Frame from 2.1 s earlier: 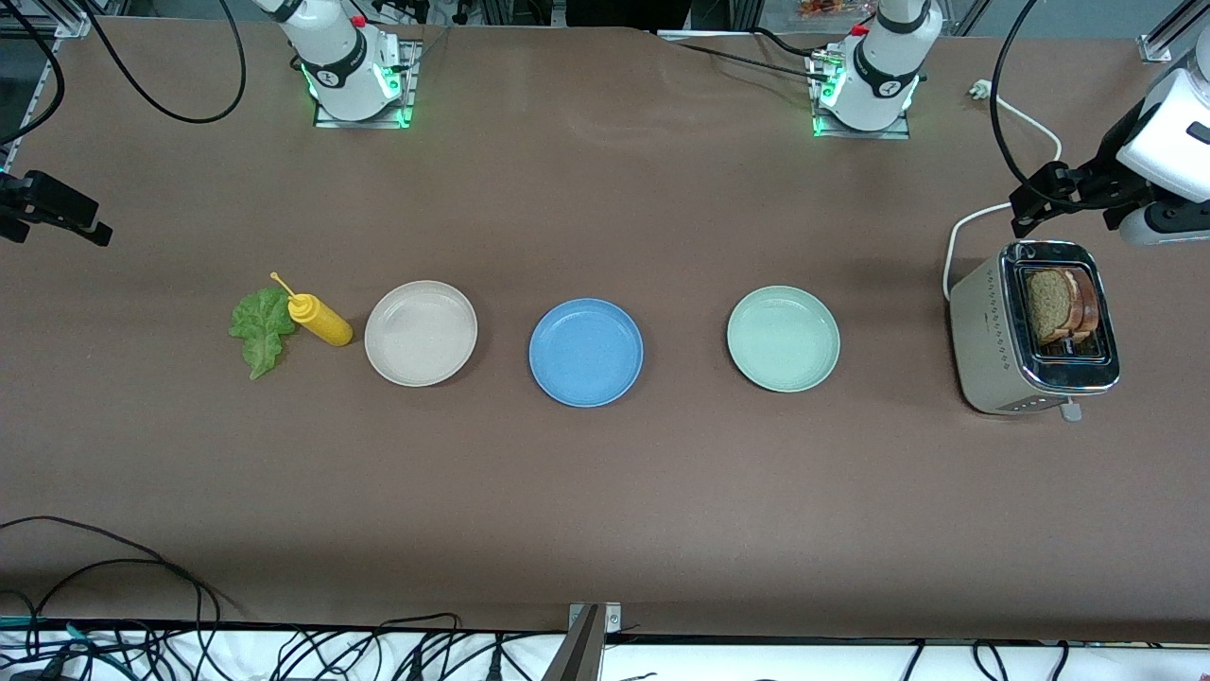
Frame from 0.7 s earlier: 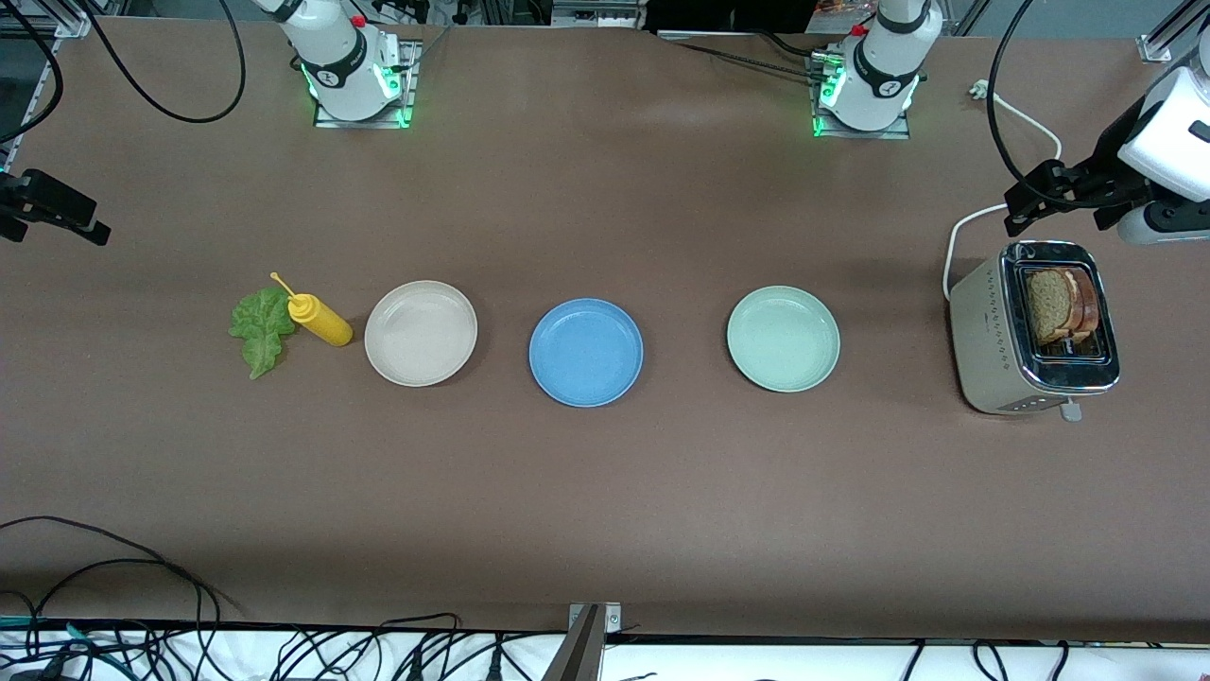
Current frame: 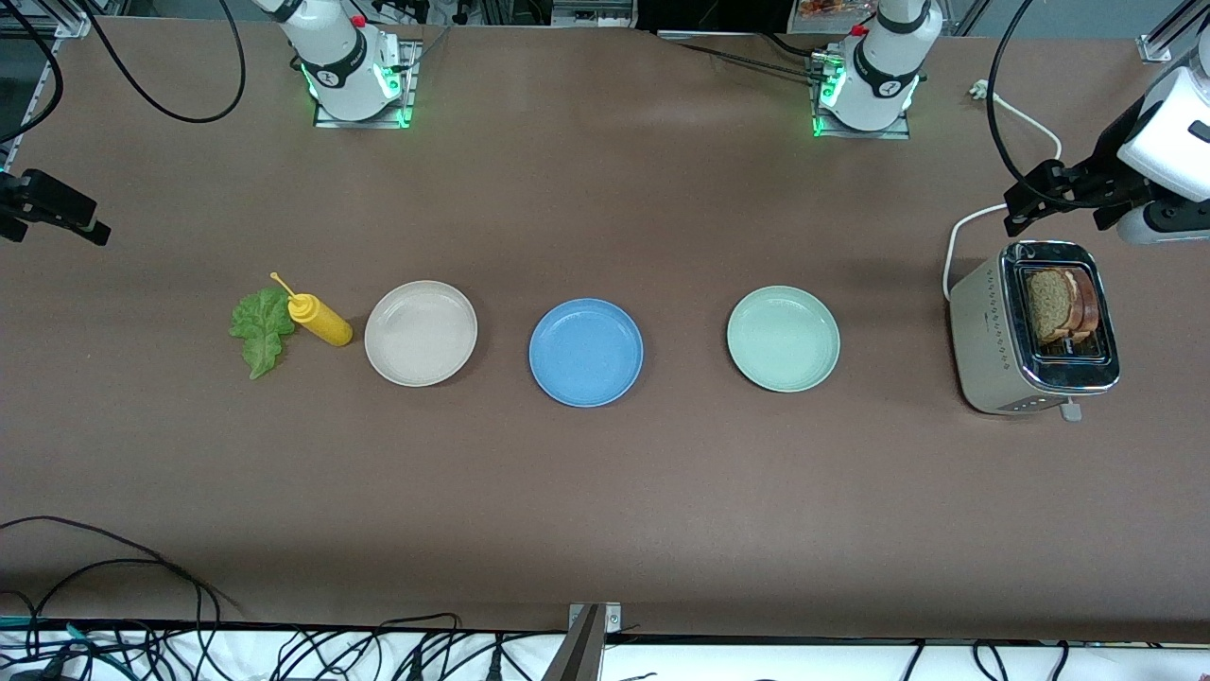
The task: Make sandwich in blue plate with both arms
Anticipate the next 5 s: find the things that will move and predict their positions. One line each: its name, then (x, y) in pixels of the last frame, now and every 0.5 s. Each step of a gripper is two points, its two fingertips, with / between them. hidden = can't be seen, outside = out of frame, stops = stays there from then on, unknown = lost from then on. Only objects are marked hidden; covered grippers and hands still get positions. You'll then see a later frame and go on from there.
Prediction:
robot's left gripper: (1011, 228)/(1094, 222) (1022, 232)/(1104, 225) (1024, 255)/(1106, 245) (1031, 297)/(1105, 290) (1023, 310)/(1091, 307) (1027, 314)/(1092, 313) (1025, 316)/(1088, 314) (1020, 313)/(1082, 311) (1009, 297)/(1068, 295) (1017, 293)/(1049, 291) (1044, 286)/(1052, 287)

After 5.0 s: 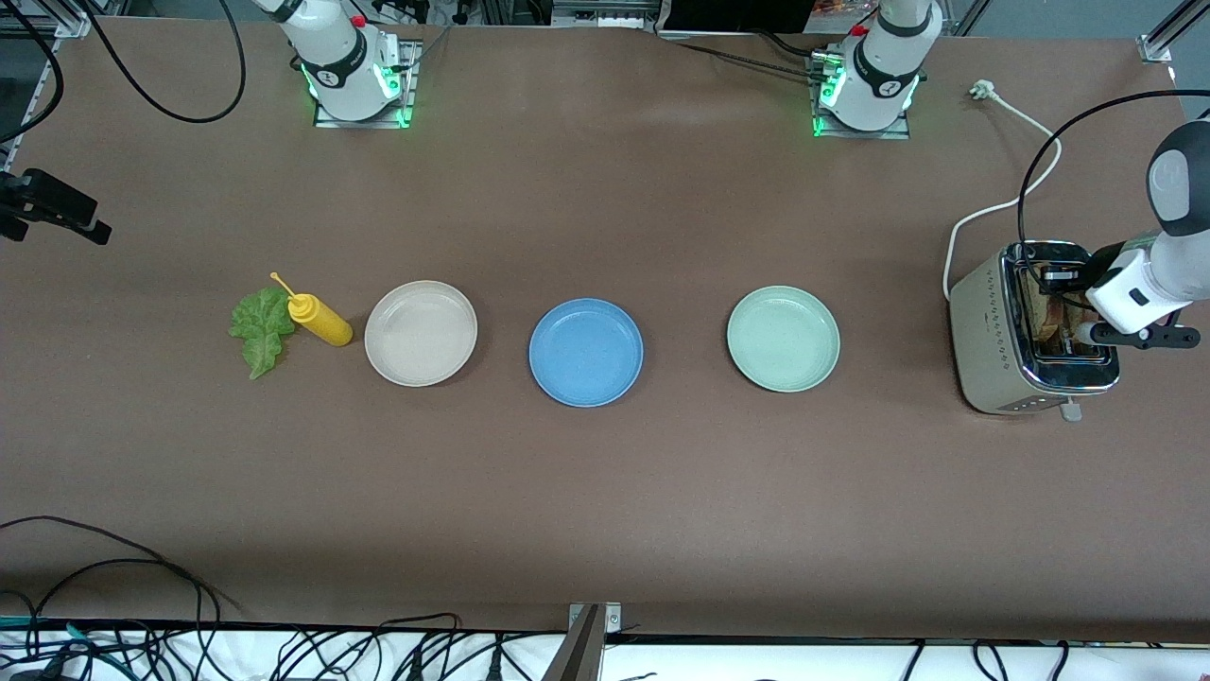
slice of brown bread: (1044, 305) (1047, 301) (1061, 298) (1046, 296) (1010, 295) (947, 302) (884, 309) (821, 316) (754, 322) (688, 329) (621, 345)
robot's left gripper: (1045, 286)/(1053, 287) (1053, 281)/(1061, 281) (1082, 265)/(1087, 265) (1084, 261)/(1090, 262) (1036, 264)/(1041, 265) (965, 275)/(969, 276) (904, 278)/(908, 279) (833, 286)/(837, 286) (769, 297)/(772, 297) (697, 307)/(701, 307) (629, 322)/(633, 322)

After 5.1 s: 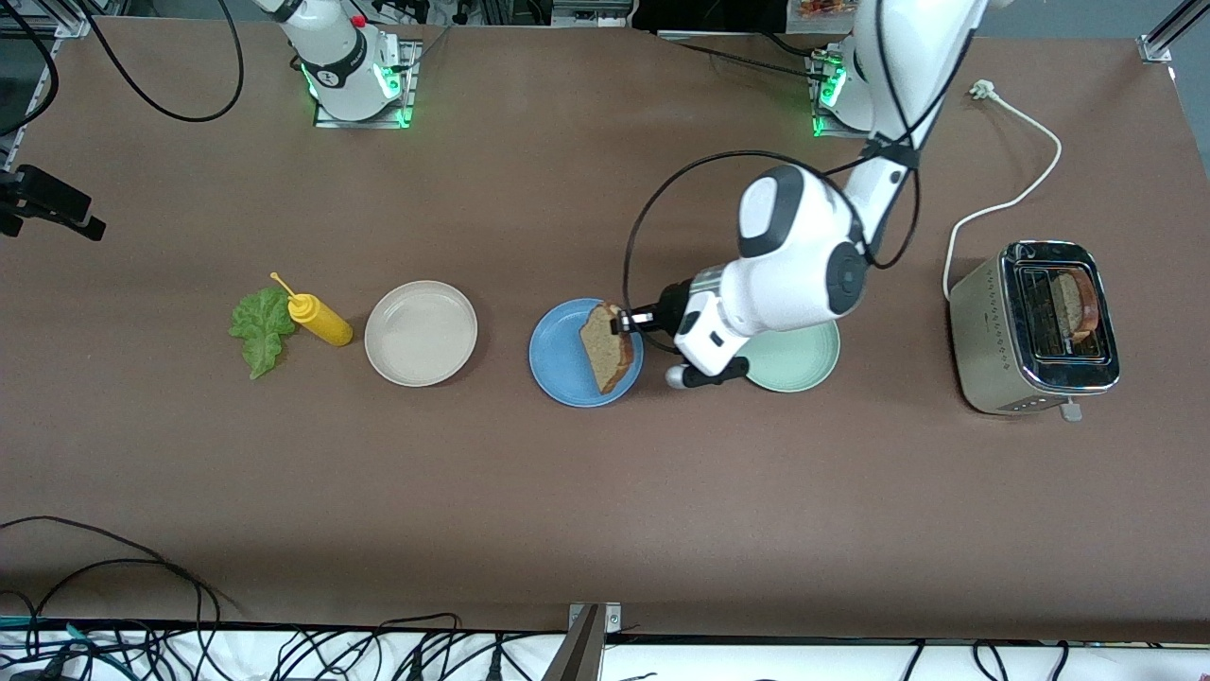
slice of brown bread: (607, 348) (563, 355) (558, 352) (552, 348) (555, 347) (562, 347) stops
robot's left gripper: (615, 325)/(619, 325) (563, 335)/(567, 334) (555, 329)/(559, 328) (555, 327)/(558, 326) (554, 325)/(559, 323) (559, 335)/(579, 332) (577, 340)/(621, 334) (655, 350)/(703, 345) (758, 354)/(812, 350) (841, 339)/(898, 337) (926, 322)/(990, 319)
robot's right gripper: (21, 228)/(98, 233) (20, 228)/(98, 233) (21, 228)/(98, 233) (20, 228)/(98, 233) (22, 229)/(99, 233) (22, 229)/(100, 233) (22, 228)/(99, 233) (22, 228)/(99, 233) (43, 231)/(119, 233) (86, 263)/(158, 255) (103, 323)/(166, 319)

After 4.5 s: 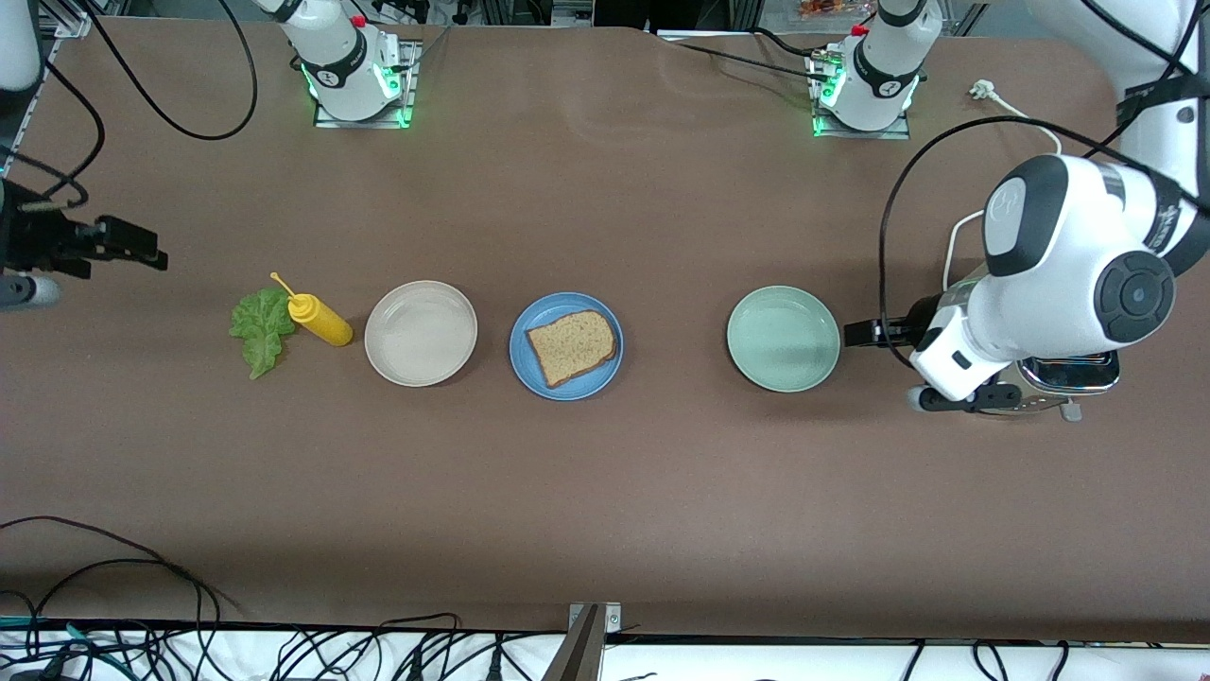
green lettuce leaf: (263, 329) (263, 329) (263, 329) (263, 327) (260, 325) (242, 321) (187, 297) (231, 271) (371, 295) (502, 318) (562, 332)
robot's left gripper: (847, 337)/(906, 336) (934, 320)/(998, 317) (1003, 278)/(1079, 278) (1043, 236)/(1127, 236) (1052, 216)/(1139, 215) (1049, 219)/(1134, 216) (1071, 224)/(1157, 217) (1066, 230)/(1151, 223) stops
robot's right gripper: (89, 268)/(160, 261) (106, 327)/(169, 323) (178, 344)/(219, 340) (227, 343)/(257, 339) (250, 333)/(255, 332) (229, 327)/(231, 327) (165, 302)/(167, 301) (214, 278)/(216, 277) (338, 290)/(340, 290) (488, 327)/(490, 327) (559, 340)/(561, 340)

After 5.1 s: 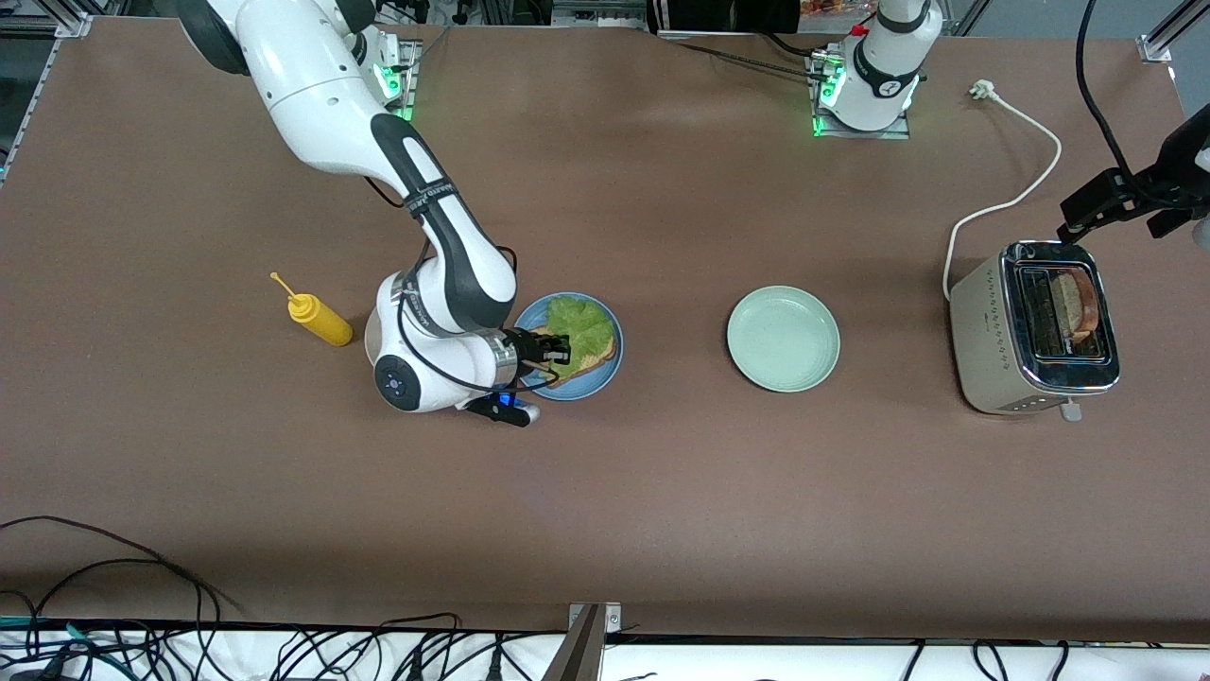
robot's left gripper: (1064, 237)/(1148, 230) (1074, 241)/(1156, 232) (1076, 242)/(1158, 232) (1097, 242)/(1179, 230) (1086, 245)/(1167, 234) (1080, 245)/(1159, 235) (1078, 245)/(1157, 235) (1076, 244)/(1156, 235) (1071, 244)/(1150, 236) stops
robot's right gripper: (562, 340)/(564, 340) (542, 342)/(563, 347) (469, 369)/(521, 372) (358, 354)/(421, 344) (273, 324)/(338, 302) (187, 314)/(239, 276) (176, 347)/(201, 296) (237, 362)/(246, 310) (283, 348)/(283, 299) (310, 337)/(309, 289) (317, 337)/(319, 291)

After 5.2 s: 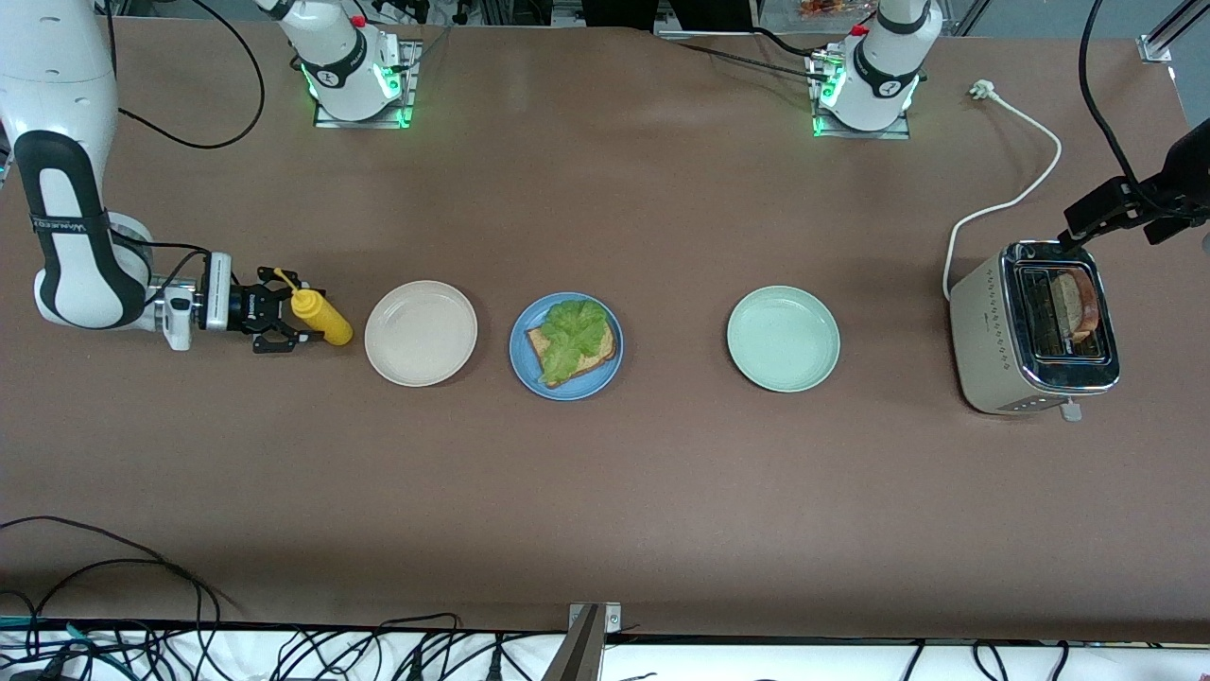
yellow mustard bottle: (320, 316) (321, 312) (308, 309) (290, 323) (308, 325) (354, 311) (409, 309) (445, 314) (458, 315) (434, 311) (381, 331)
robot's left gripper: (1065, 244)/(1145, 236) (1071, 244)/(1150, 236) (1071, 244)/(1150, 236) (1071, 244)/(1151, 236) (1071, 244)/(1151, 236) (1071, 244)/(1150, 236) (1069, 245)/(1149, 237) (1070, 245)/(1149, 237) (1071, 247)/(1151, 239) (1070, 263)/(1149, 255) (1080, 264)/(1160, 255)
robot's right gripper: (322, 334)/(323, 293) (329, 319)/(330, 308) (316, 318)/(316, 308) (285, 332)/(287, 322) (288, 325)/(291, 314) (355, 314)/(358, 302) (410, 323)/(410, 313) (471, 318)/(468, 309) (468, 323)/(466, 315) (441, 317)/(443, 309) (402, 343)/(406, 333)

